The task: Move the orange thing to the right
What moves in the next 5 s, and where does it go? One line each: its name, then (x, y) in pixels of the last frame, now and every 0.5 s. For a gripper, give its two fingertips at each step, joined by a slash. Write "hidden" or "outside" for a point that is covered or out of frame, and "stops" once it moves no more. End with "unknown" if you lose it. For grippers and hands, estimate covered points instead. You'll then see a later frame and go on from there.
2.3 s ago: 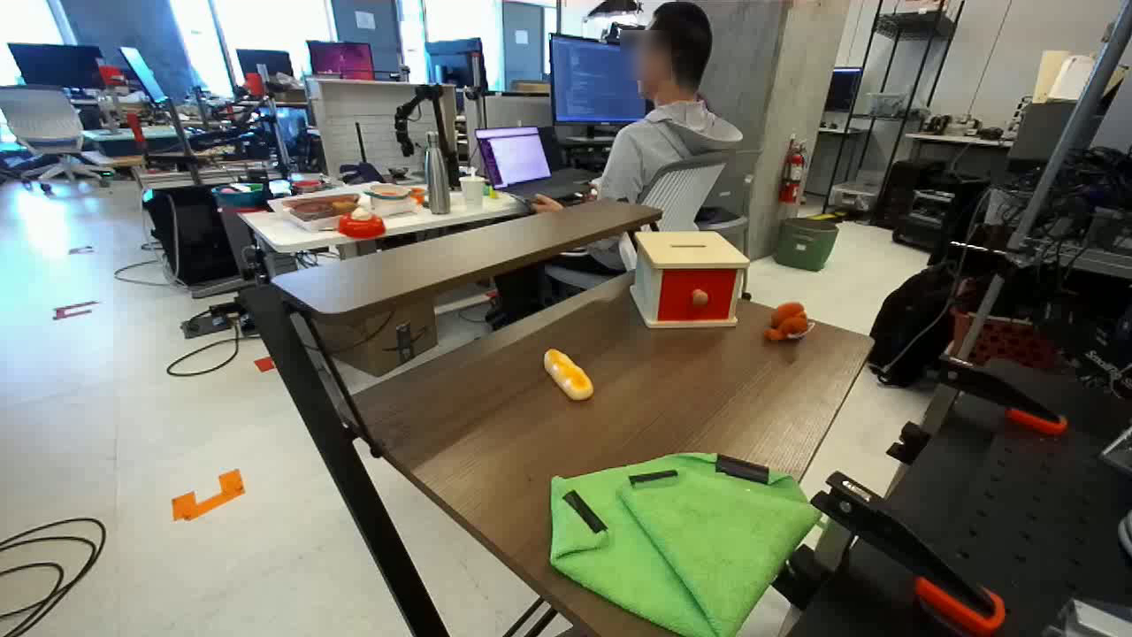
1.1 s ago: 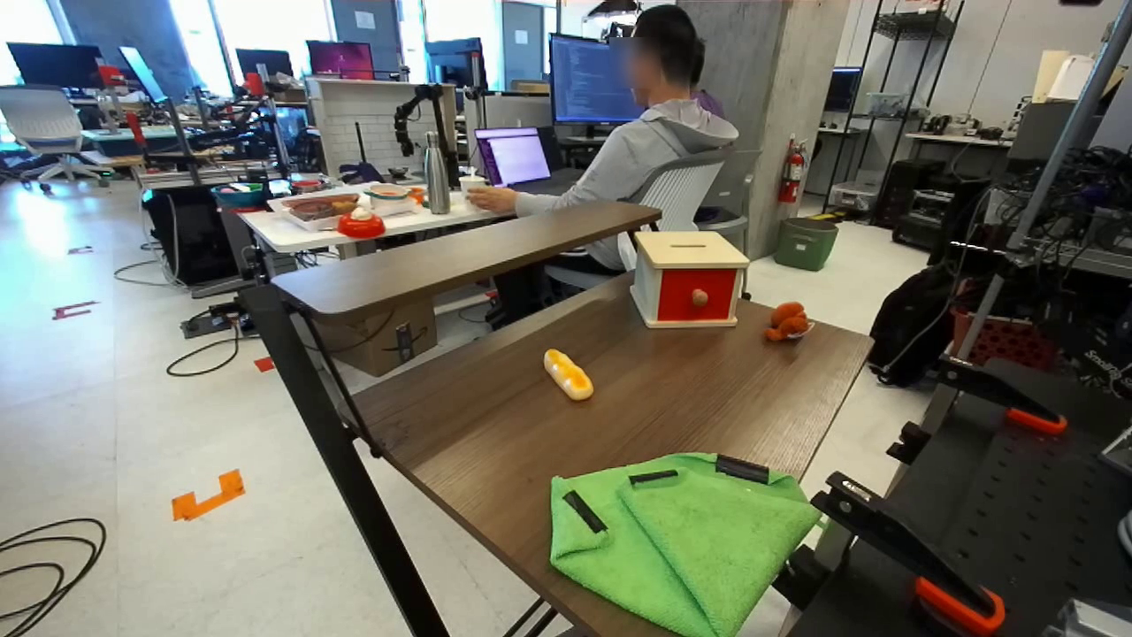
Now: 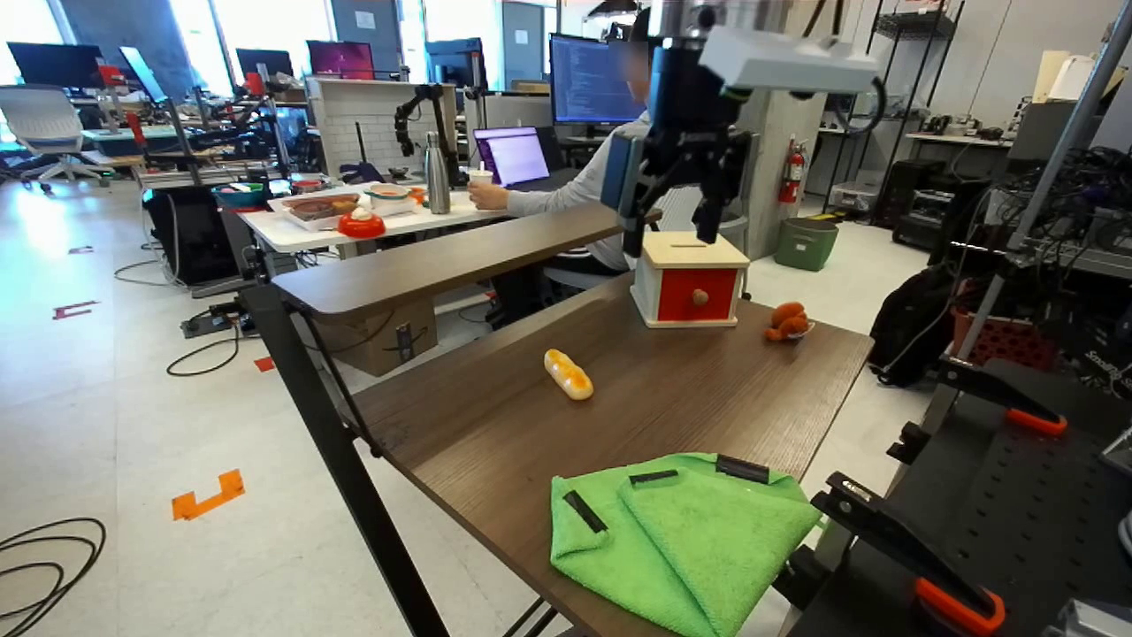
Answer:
orange and white toy bread: (568, 373) (568, 373) (568, 373) (567, 373) (562, 374) (557, 375) (558, 375) (563, 372) (576, 368) (588, 364) (595, 360)
gripper: (701, 242)/(633, 255) (636, 284)/(570, 298) (633, 315)/(573, 334) (643, 335)/(585, 360) (633, 341)/(577, 369) (618, 340)/(564, 369) (613, 343)/(559, 371) (618, 343)/(566, 372) (632, 342)/(580, 371) stops

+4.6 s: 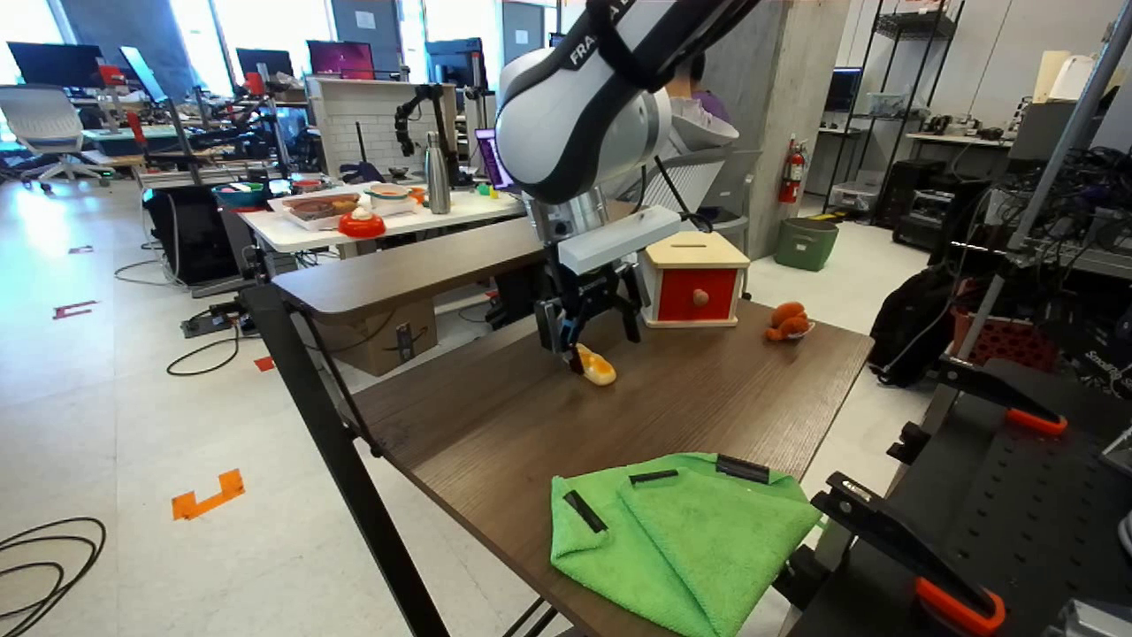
orange and white toy bread: (591, 363) (596, 359) (600, 355) (605, 352) (608, 340) (688, 315) (783, 311) (824, 317) (829, 330) (834, 343) (832, 346)
gripper: (633, 341)/(582, 371) (632, 343)/(581, 372) (632, 353)/(596, 374) (629, 355)/(609, 367) (634, 343)/(613, 354) (710, 315)/(689, 327) (820, 308)/(798, 318) (873, 319)/(850, 327) (880, 339)/(857, 349) (870, 349)/(848, 359) (857, 349)/(835, 359)

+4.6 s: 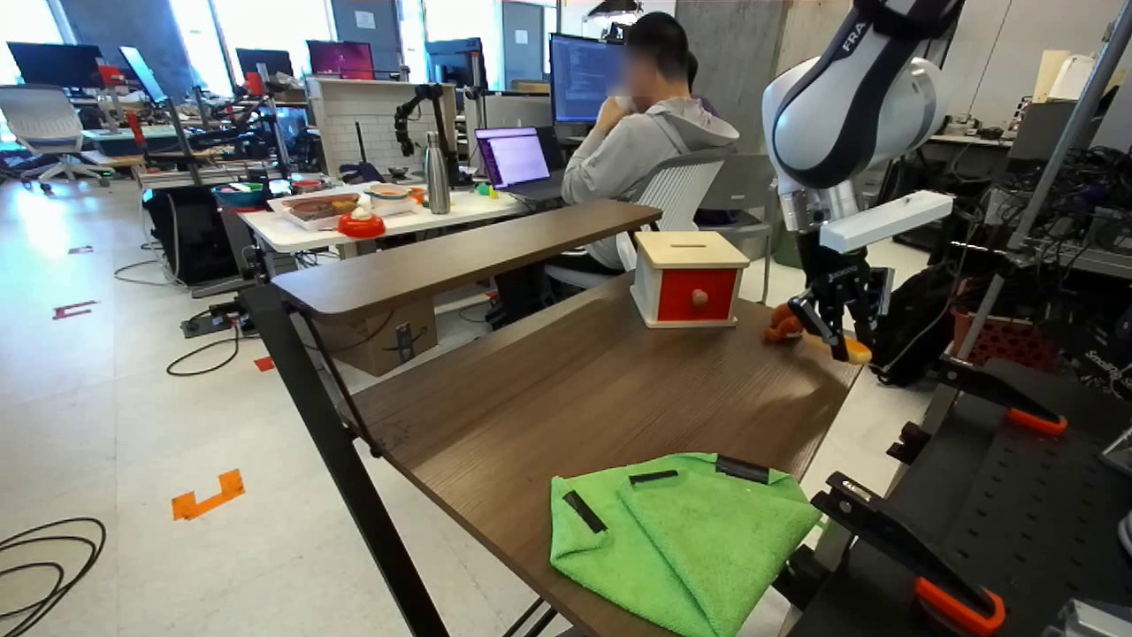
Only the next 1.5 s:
gripper: (867, 350)/(845, 359) (855, 350)/(833, 359) (857, 346)/(821, 362) (861, 330)/(807, 352)

